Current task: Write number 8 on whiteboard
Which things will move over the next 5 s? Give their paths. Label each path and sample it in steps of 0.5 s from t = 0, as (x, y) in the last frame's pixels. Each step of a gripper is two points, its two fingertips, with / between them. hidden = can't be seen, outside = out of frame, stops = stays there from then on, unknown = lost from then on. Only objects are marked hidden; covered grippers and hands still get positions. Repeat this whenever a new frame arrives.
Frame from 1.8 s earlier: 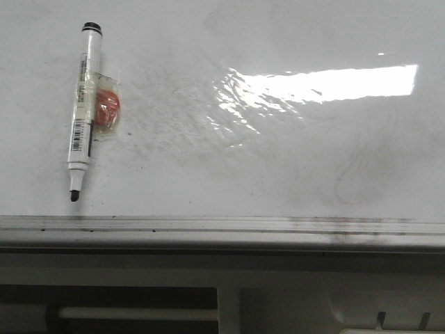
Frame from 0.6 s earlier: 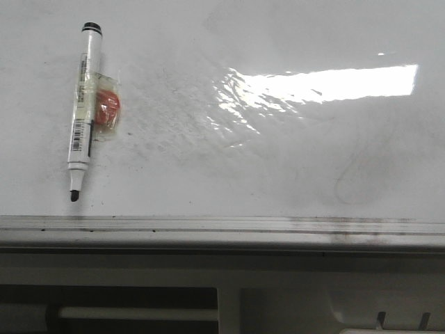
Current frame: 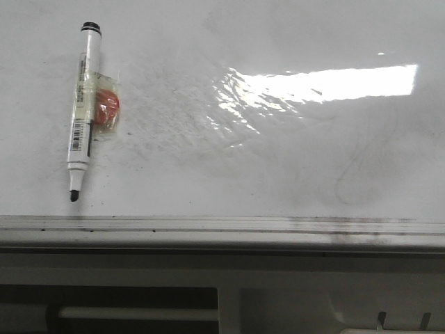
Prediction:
white marker with taped red magnet: (86, 111) (86, 111) (86, 111) (90, 89) (95, 67) (99, 46) (93, 56) hidden (338, 8) (351, 9) (385, 29)
left gripper: outside (20, 115)/(0, 125) (93, 153)/(53, 164) (78, 148)/(50, 138) (63, 142)/(46, 113) (47, 136)/(43, 87) (39, 145)/(36, 96) outside outside outside outside

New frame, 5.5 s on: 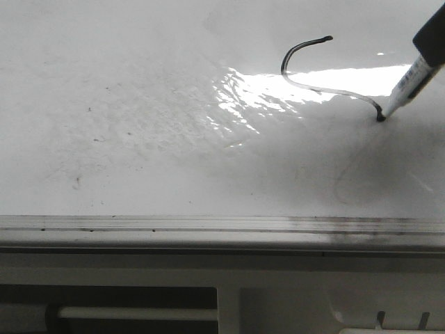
white marker with taped red magnet: (428, 61) (365, 23) hidden hidden (161, 17) (155, 20) (156, 35) (158, 45) (160, 54) (162, 63) (164, 64)
left gripper: outside outside outside outside (96, 88)/(133, 54) (152, 118)/(164, 83) (152, 153)/(161, 120) (162, 138)/(163, 131) (180, 89)/(169, 124) (197, 40)/(175, 117) (183, 44)/(127, 91)
right gripper: (421, 53)/(442, 52) outside outside outside outside (135, 8)/(163, 1) outside outside outside outside outside

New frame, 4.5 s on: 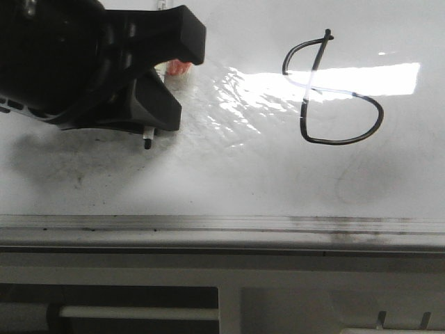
left gripper: (197, 40)/(175, 117) (183, 44)/(127, 91) (171, 47)/(89, 70) outside outside outside outside outside outside outside outside

